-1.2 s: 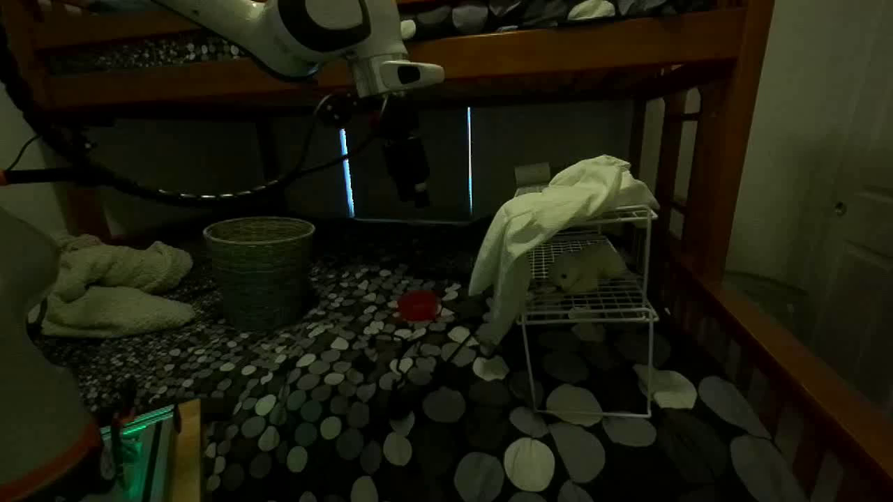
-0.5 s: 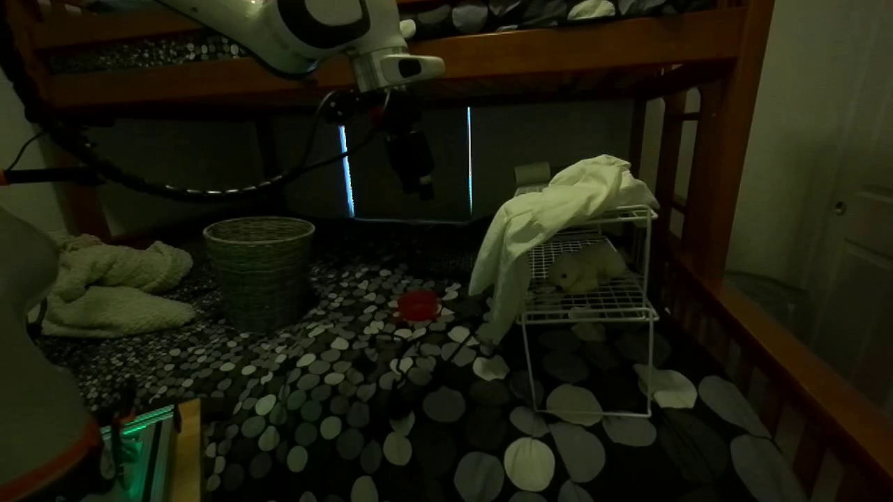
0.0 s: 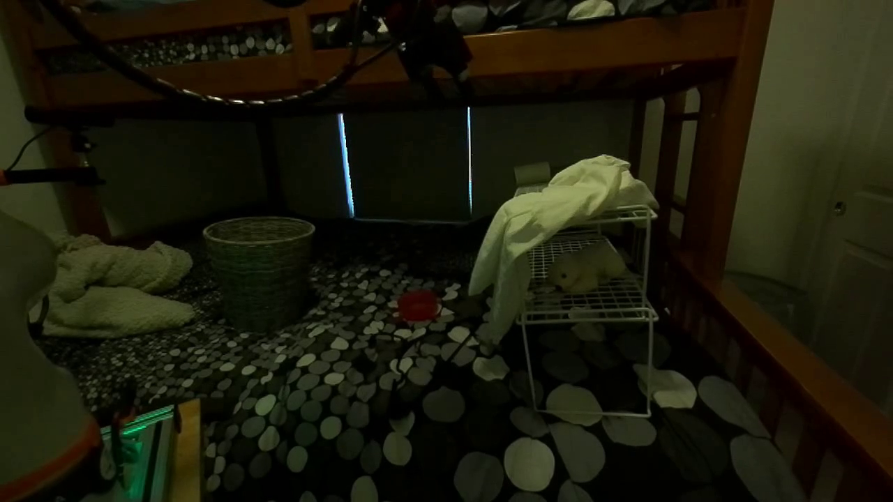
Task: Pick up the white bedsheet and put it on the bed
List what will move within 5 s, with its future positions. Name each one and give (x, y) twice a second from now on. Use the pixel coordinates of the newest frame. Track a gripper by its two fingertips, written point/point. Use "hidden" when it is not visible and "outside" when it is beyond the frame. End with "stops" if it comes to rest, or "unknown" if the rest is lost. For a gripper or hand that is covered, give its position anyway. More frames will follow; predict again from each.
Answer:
white bedsheet: (546, 224) (546, 224) (546, 224) (546, 224) (546, 224) (546, 224) (546, 224) (546, 224) (545, 222) (535, 203) (440, 164)
gripper: (472, 96)/(443, 102) (442, 112)/(412, 119) (463, 134)/(435, 141) (533, 217)/(500, 223) (528, 226)/(497, 225) (529, 238)/(497, 225) (543, 241)/(518, 221) (541, 242)/(531, 234) (534, 227)/(534, 227) (514, 122)/(513, 122) (412, 38)/(412, 38)

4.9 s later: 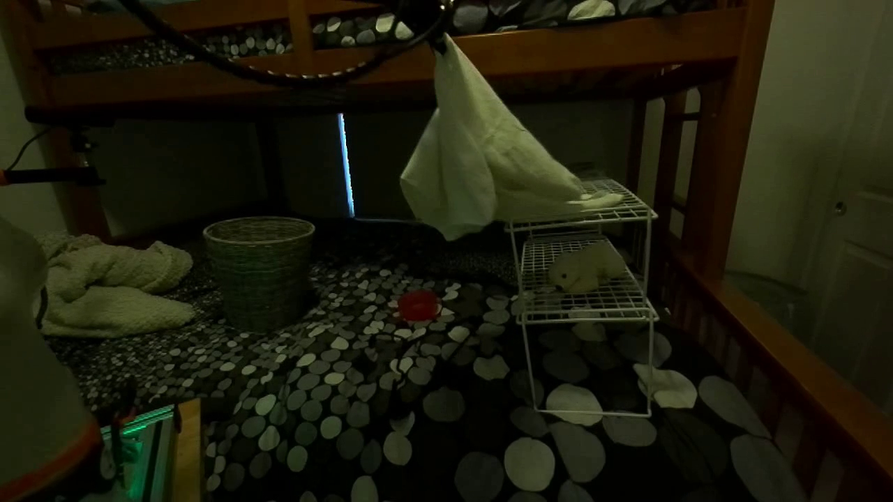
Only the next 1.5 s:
white bedsheet: (481, 162) (341, 175) (433, 269) (446, 339)
gripper: (443, 54)/(442, 54) (365, 43)/(365, 43) (427, 155)/(426, 155) (436, 239)/(427, 236)

